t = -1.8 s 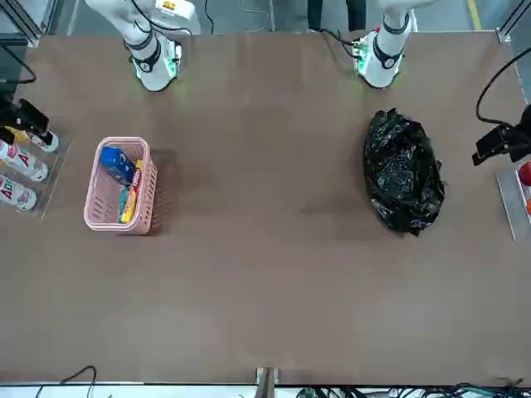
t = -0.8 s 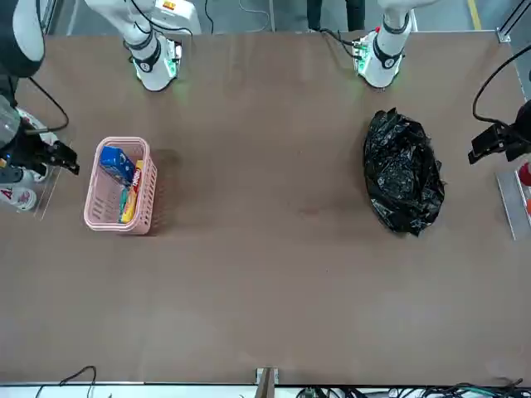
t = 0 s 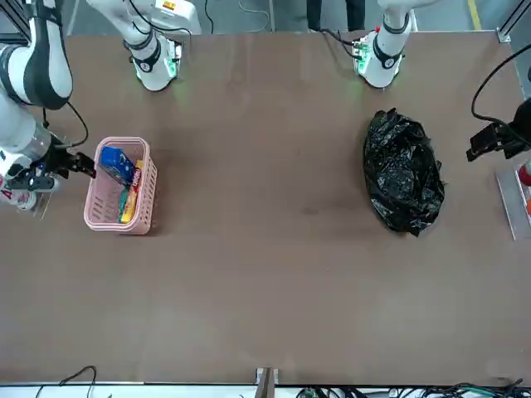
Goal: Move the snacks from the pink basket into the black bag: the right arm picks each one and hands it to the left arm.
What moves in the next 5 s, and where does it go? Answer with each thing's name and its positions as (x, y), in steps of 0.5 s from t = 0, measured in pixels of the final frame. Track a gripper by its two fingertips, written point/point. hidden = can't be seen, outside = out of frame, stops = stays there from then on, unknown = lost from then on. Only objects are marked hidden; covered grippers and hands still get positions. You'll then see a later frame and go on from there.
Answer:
left gripper: (95, 176)/(67, 177) (101, 164)/(75, 166) (107, 155)/(82, 158) (113, 152)/(89, 156) (120, 151)/(96, 157) (124, 152)/(101, 158) (125, 153)/(102, 159) (126, 154)/(103, 160) (125, 155)/(102, 160) stops
right gripper: (469, 159)/(507, 157) (466, 163)/(503, 160) (464, 165)/(501, 163) (465, 166)/(502, 164) (464, 168)/(502, 166) (463, 172)/(501, 169) (463, 175)/(501, 172) (462, 177)/(499, 174) stops

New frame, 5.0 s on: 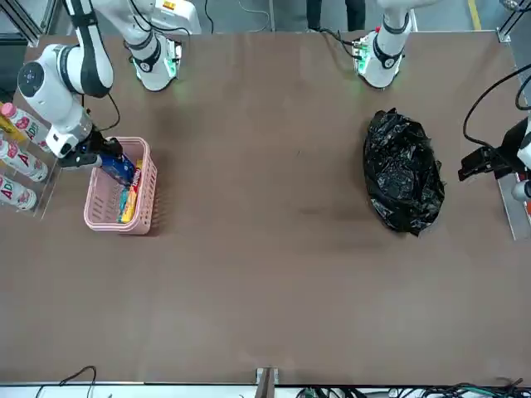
blue cookie box: (119, 167) (119, 167) (112, 163) (105, 159) (98, 156) (107, 149) (148, 155) (196, 160) (236, 160) (270, 164) (290, 168)
left gripper: (121, 156)/(103, 161) (120, 157)/(105, 162) (112, 152)/(97, 158) (104, 148)/(90, 155) (96, 143)/(82, 151) (101, 133)/(86, 142) (138, 143)/(125, 152) (183, 151)/(172, 161) (222, 150)/(211, 159) (258, 152)/(247, 161) (279, 154)/(268, 163)
right gripper: (460, 179)/(498, 177) (460, 179)/(498, 177) (460, 179)/(497, 177) (459, 180)/(497, 177) (459, 180)/(496, 177) (440, 180)/(472, 182) (405, 191)/(433, 197) (360, 203)/(385, 209) (335, 201)/(356, 205) (332, 194)/(349, 193) (332, 187)/(347, 180)

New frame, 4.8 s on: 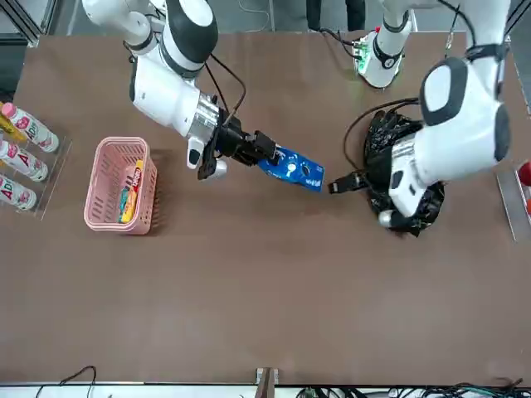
blue cookie box: (290, 167) (290, 168) (290, 168) (294, 165) (298, 160) (300, 157) (301, 157) (312, 161) (350, 162) (387, 155) (408, 144)
left gripper: (279, 154)/(268, 163) (279, 155)/(267, 163) (279, 154)/(268, 163) (283, 151)/(271, 159) (288, 146)/(276, 155) (291, 144)/(278, 154) (293, 145)/(278, 155) (296, 147)/(276, 156) (275, 161)/(253, 170) (240, 182)/(215, 192) (184, 177)/(161, 182)
right gripper: (329, 189)/(345, 185) (337, 184)/(350, 172) (335, 183)/(345, 157) (325, 191)/(332, 150) (320, 194)/(325, 153) (309, 184)/(317, 148) (310, 177)/(316, 152) (321, 182)/(328, 157) (359, 183)/(366, 158) (396, 177)/(403, 153) (417, 163)/(424, 141)

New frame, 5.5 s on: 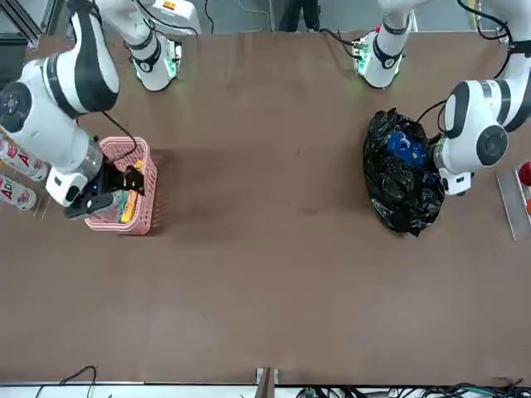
blue cookie box: (410, 150) (408, 164) (410, 176) (412, 185) stops
left gripper: (144, 194)/(124, 194) (135, 192)/(116, 192) (130, 181)/(109, 183) (126, 171)/(103, 176) (127, 171)/(103, 175) (130, 171)/(106, 175) (134, 173)/(112, 177) (139, 176)/(120, 181) (141, 178)/(124, 183) (142, 180)/(126, 185) (141, 182)/(128, 186)
right gripper: (418, 168)/(425, 147) (415, 179)/(422, 156) (414, 184)/(421, 155) (417, 187)/(422, 153) (429, 185)/(432, 157) (438, 175)/(448, 162) (441, 158)/(462, 153) (439, 139)/(474, 136) (439, 131)/(477, 128) (438, 134)/(477, 131) (436, 138)/(474, 135)

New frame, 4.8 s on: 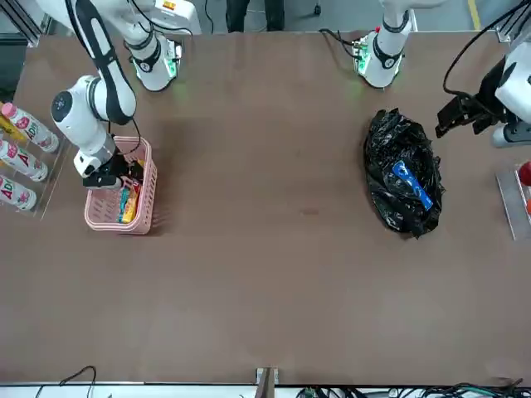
yellow wafer packet: (134, 192) (133, 192) (133, 192) (133, 192) (132, 192) (132, 192) (132, 192) (132, 192) (133, 190) (129, 187) (124, 184)
left gripper: (142, 182)/(128, 186) (140, 183)/(127, 187) (139, 183)/(127, 187) (139, 184)/(127, 188) (139, 184)/(128, 189) (139, 184)/(128, 189) (139, 186)/(129, 189) (139, 186)/(129, 189) (139, 184)/(131, 187) (134, 182)/(126, 184) (126, 179)/(120, 181)
right gripper: (438, 136)/(476, 133) (433, 140)/(472, 137) (434, 143)/(473, 140) (440, 145)/(478, 141) (444, 147)/(482, 143) (445, 148)/(484, 144) (447, 148)/(486, 145) stops

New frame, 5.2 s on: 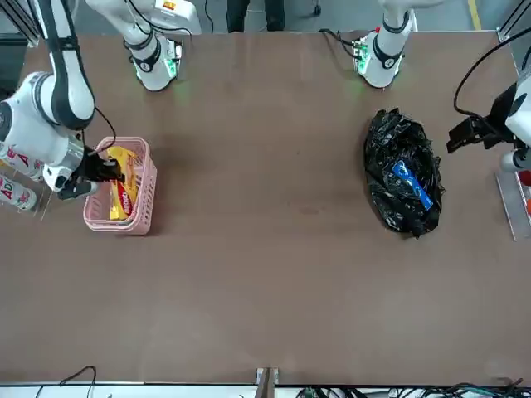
yellow wafer packet: (122, 183) (116, 183) (115, 180) (114, 175) (113, 169) (109, 162) (108, 155) (133, 153) (174, 151) (225, 156) (256, 158)
left gripper: (124, 177)/(118, 180) (117, 176)/(111, 179) (115, 174)/(109, 177) (115, 170)/(109, 173) (114, 165)/(108, 167) (110, 158)/(104, 160) (109, 150)/(103, 154) (133, 148)/(127, 151) (172, 145)/(166, 149) (223, 149)/(217, 153) (254, 152)/(247, 156)
right gripper: (449, 152)/(487, 148) (448, 153)/(486, 150) (448, 154)/(485, 150) (447, 155)/(484, 151) (446, 156)/(483, 152) (444, 156)/(481, 152) (439, 158)/(474, 156) (427, 169)/(455, 172) (418, 185)/(439, 185) (416, 189)/(434, 188) (414, 191)/(431, 189)

